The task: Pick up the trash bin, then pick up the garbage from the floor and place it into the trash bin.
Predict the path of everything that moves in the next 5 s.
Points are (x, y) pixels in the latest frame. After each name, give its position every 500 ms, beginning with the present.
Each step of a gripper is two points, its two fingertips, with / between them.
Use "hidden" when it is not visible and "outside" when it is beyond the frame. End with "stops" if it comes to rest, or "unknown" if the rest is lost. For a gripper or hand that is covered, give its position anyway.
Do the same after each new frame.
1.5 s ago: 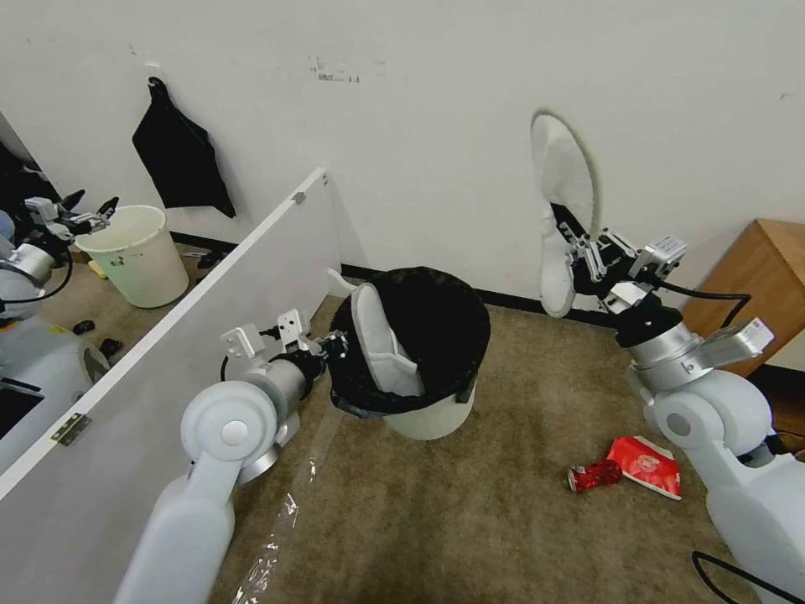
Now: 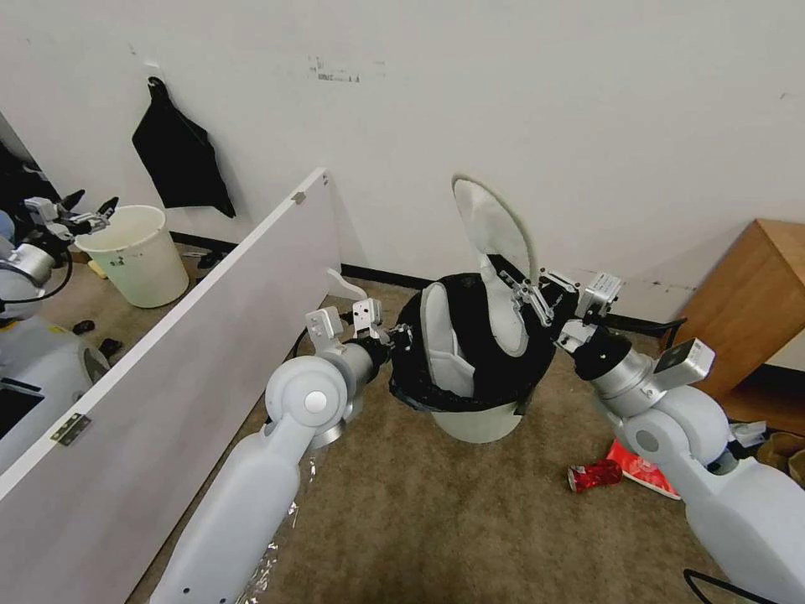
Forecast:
trash bin with black liner: (474, 356) (472, 360) (470, 364) (468, 363) (467, 361) (452, 355) (438, 349) (424, 343) (399, 331) (381, 315) (378, 313)
white slipper: (497, 262) (493, 269) (489, 277) (486, 291) (483, 307) (475, 315) (468, 323) (460, 331) (435, 318) (419, 303) (416, 302)
white slipper: (445, 343) (444, 348) (442, 352) (440, 351) (438, 350) (424, 343) (410, 336) (396, 330) (370, 318) (352, 303) (349, 302)
robot's left gripper: (412, 326)/(414, 326) (407, 332)/(409, 331) (408, 334)/(410, 334) (410, 334)/(412, 333) (406, 331)/(408, 331) (405, 331)/(407, 330) (380, 323)/(381, 322) (364, 320)/(366, 319) (340, 311)/(342, 310) (323, 300)/(325, 299) (319, 297)/(321, 296)
robot's right gripper: (497, 249)/(496, 251) (491, 261)/(490, 262) (490, 265)/(489, 266) (499, 259)/(478, 276) (511, 255)/(469, 289) (510, 257)/(468, 291) (528, 231)/(483, 269) (583, 190)/(531, 231) (616, 185)/(561, 222) (607, 276)/(552, 299) (639, 352)/(587, 374)

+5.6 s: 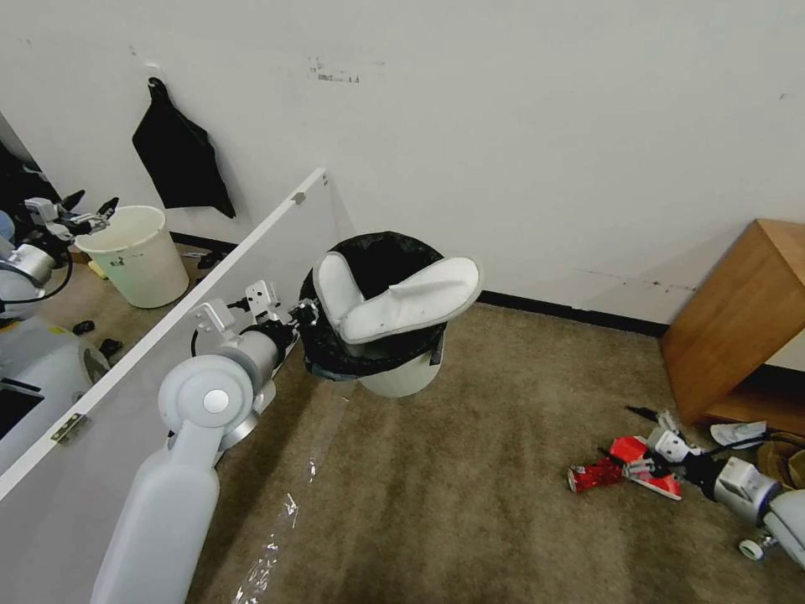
trash bin with black liner: (375, 312) (376, 313) (376, 315) (376, 318) (372, 320) (367, 317) (366, 316) (365, 315) (361, 316) stops
white slipper: (413, 301) (415, 302) (417, 304) (418, 307) (414, 310) (408, 307) (405, 306) (403, 306) (401, 307) stops
white slipper: (346, 301) (348, 302) (348, 304) (348, 308) (344, 310) (338, 308) (335, 308) (334, 308) (331, 309) stops
robot's left gripper: (317, 298)/(319, 297) (319, 300)/(321, 299) (322, 299)/(323, 299) (319, 304)/(320, 303) (313, 306)/(315, 305) (305, 303)/(307, 302) (305, 303)/(307, 302) (303, 302)/(305, 301) (300, 303)/(301, 302) (297, 304)/(299, 304) (293, 306)/(295, 305)
robot's right gripper: (633, 406)/(604, 446) (609, 425)/(598, 474) (603, 442)/(599, 493) (605, 453)/(599, 502) (617, 458)/(606, 505) (629, 458)/(615, 503) (619, 456)/(604, 499) (609, 458)/(594, 499) (608, 462)/(590, 501) (603, 458)/(583, 496) (599, 466)/(583, 493)

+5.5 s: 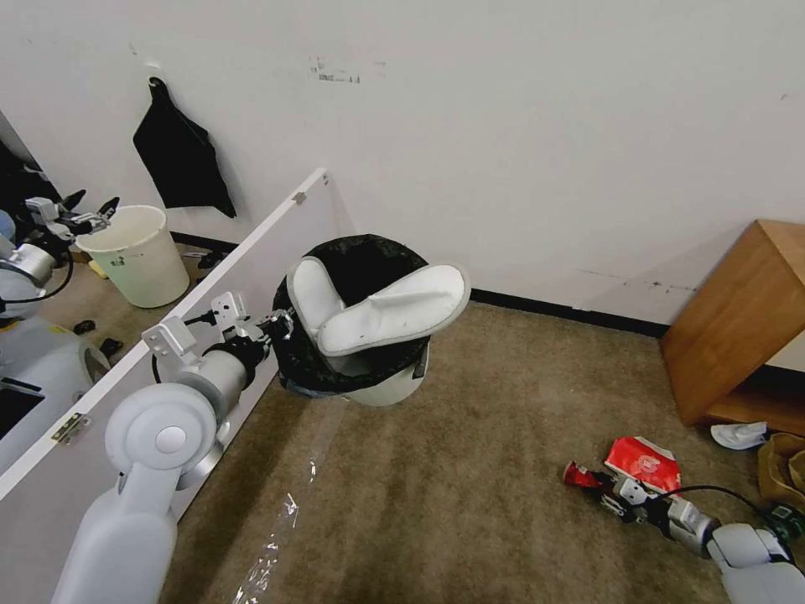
trash bin with black liner: (355, 318) (356, 319) (360, 323) (371, 336) (386, 354) (403, 370) (425, 384) (445, 392) (458, 394) (472, 395) (486, 394)
white slipper: (396, 311) (398, 310) (402, 314) (412, 326) (426, 343) (443, 359) (465, 376) (487, 387) (499, 393) (515, 396) (532, 397)
white slipper: (324, 313) (326, 314) (331, 318) (342, 328) (358, 343) (374, 355) (396, 368) (416, 375) (429, 378) (443, 377) (459, 375)
crushed red soda can: (589, 479) (587, 463) (593, 424) (600, 369) (604, 309) (604, 270) (587, 262) (562, 281) (537, 300) (529, 311) (532, 315)
robot's left gripper: (293, 306)/(295, 305) (294, 306)/(296, 305) (299, 309)/(301, 308) (314, 321)/(316, 320) (330, 337)/(332, 336) (347, 349)/(349, 348) (373, 361)/(375, 361) (391, 363)/(393, 363) (403, 361)/(405, 360) (421, 361)/(423, 361) (433, 359)/(436, 359)
robot's right gripper: (593, 475)/(588, 485) (591, 458)/(586, 468) (597, 419)/(590, 428) (607, 346)/(598, 356) (607, 293)/(596, 306) (608, 251)/(595, 266) (593, 245)/(582, 262) (560, 271)/(552, 289) (529, 291)/(523, 309) (522, 300)/(517, 317) (524, 303)/(518, 321)

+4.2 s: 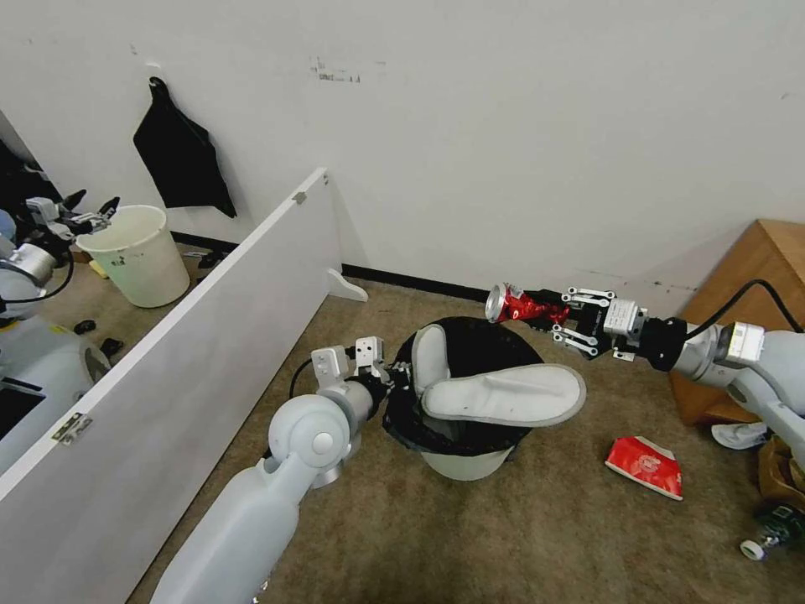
trash bin with black liner: (463, 395) (477, 394) (492, 393) (502, 395) (506, 399) (506, 399) (506, 399) (498, 396) (480, 385) (455, 367) (429, 348)
white slipper: (504, 395) (522, 396) (539, 397) (552, 401) (556, 407) (556, 408) (556, 408) (547, 400) (526, 384) (497, 362) (468, 341)
white slipper: (434, 379) (449, 376) (465, 374) (476, 375) (479, 379) (479, 379) (479, 379) (471, 376) (452, 366) (426, 349) (400, 333)
crushed red soda can: (527, 308) (530, 313) (533, 317) (535, 321) (536, 323) (531, 331) (501, 369) (481, 381) (462, 372) (434, 355) (406, 339)
robot's left gripper: (409, 362)/(411, 362) (427, 361)/(429, 361) (440, 358)/(442, 358) (452, 357)/(454, 356) (455, 361)/(457, 361) (454, 359)/(456, 359) (454, 360)/(456, 360) (449, 361)/(451, 361) (417, 351)/(419, 350) (386, 332)/(388, 331) (365, 321)/(367, 321)
robot's right gripper: (525, 294)/(520, 312) (522, 301)/(517, 319) (526, 305)/(521, 322) (534, 309)/(529, 327) (533, 310)/(528, 328) (537, 303)/(527, 338) (550, 282)/(529, 351) (553, 274)/(530, 344) (630, 177)/(579, 241) (679, 155)/(615, 211) (637, 234)/(582, 270)

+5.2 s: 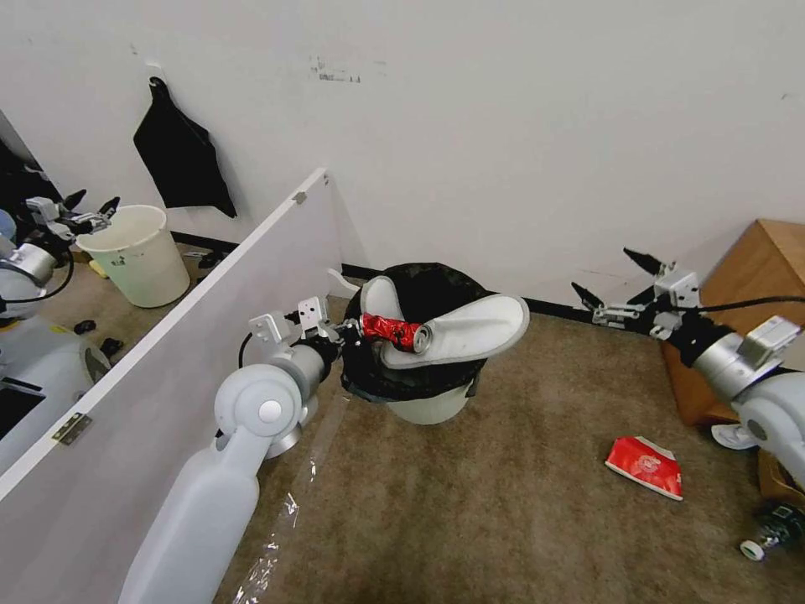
trash bin with black liner: (419, 341) (410, 337) (401, 333) (392, 328) (391, 325) (391, 323) (387, 320) stops
white slipper: (457, 332) (448, 328) (439, 324) (430, 320) (430, 316) (429, 315) (426, 309) stops
white slipper: (390, 326) (381, 322) (371, 318) (362, 315) (362, 311) (361, 310) (358, 306) stops
crushed red soda can: (395, 332) (387, 329) (378, 325) (370, 322) (369, 318) (369, 317) (366, 313) stops
robot's left gripper: (358, 318)/(360, 317) (343, 311)/(345, 310) (336, 310)/(339, 309) (333, 309)/(335, 308) (331, 306)/(333, 305) (332, 305)/(334, 305) (328, 302)/(330, 301) stops
robot's right gripper: (631, 255)/(578, 287) (631, 310)/(577, 316) (635, 316)/(580, 320) (634, 315)/(579, 319) (633, 314)/(578, 317) (632, 314)/(578, 318) (635, 316)/(580, 324) (657, 317)/(597, 330) stops

